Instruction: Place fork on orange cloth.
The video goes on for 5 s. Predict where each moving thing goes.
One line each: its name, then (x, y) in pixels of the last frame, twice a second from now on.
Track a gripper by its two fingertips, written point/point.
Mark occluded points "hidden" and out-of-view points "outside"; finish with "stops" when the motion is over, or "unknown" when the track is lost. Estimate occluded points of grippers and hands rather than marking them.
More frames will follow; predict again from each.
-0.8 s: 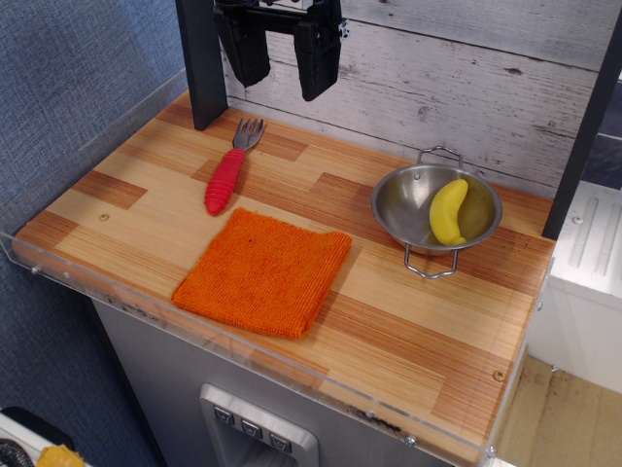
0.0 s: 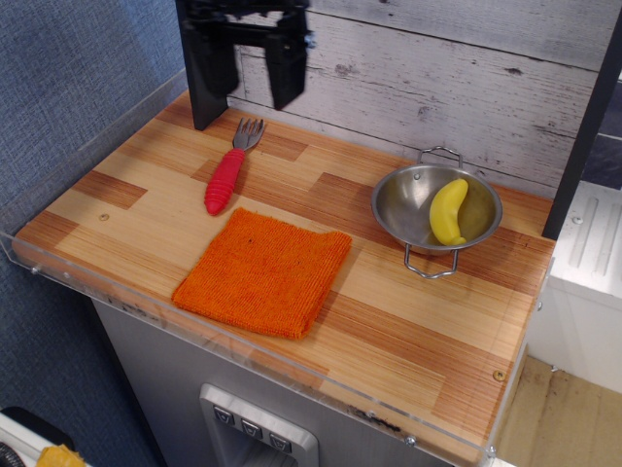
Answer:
fork with red handle: (231, 166) (231, 166) (231, 166) (231, 166) (231, 166) (231, 166) (231, 166) (225, 168) (213, 169) (207, 158) (204, 142)
black robot gripper: (223, 95)/(284, 107) (179, 110)/(246, 120) (155, 121)/(224, 130) (182, 147)/(241, 158) (188, 194)/(244, 206) (179, 183)/(236, 194) (171, 173)/(229, 181) (176, 178)/(231, 184) (186, 184)/(228, 191) (185, 173)/(218, 179) (182, 158)/(217, 162)

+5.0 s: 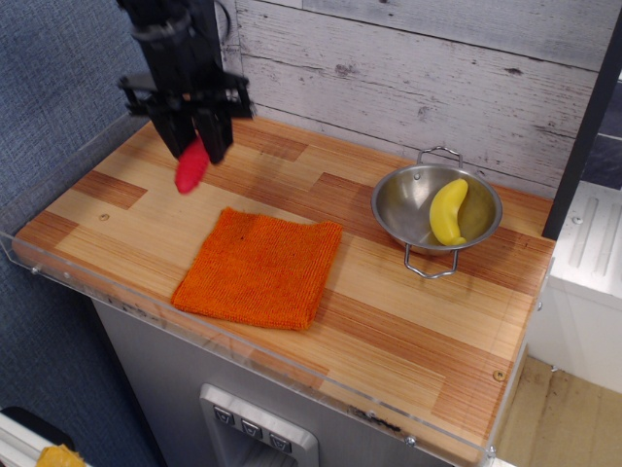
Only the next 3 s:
fork with red handle: (204, 142) (232, 175) (259, 209) (261, 230) (246, 245) (231, 259) (236, 270)
black robot gripper: (182, 158)/(217, 162) (210, 189)/(246, 197) (238, 220)/(276, 231) (239, 242)/(277, 254) (223, 257)/(260, 269) (206, 272)/(243, 284) (195, 271)/(258, 282)

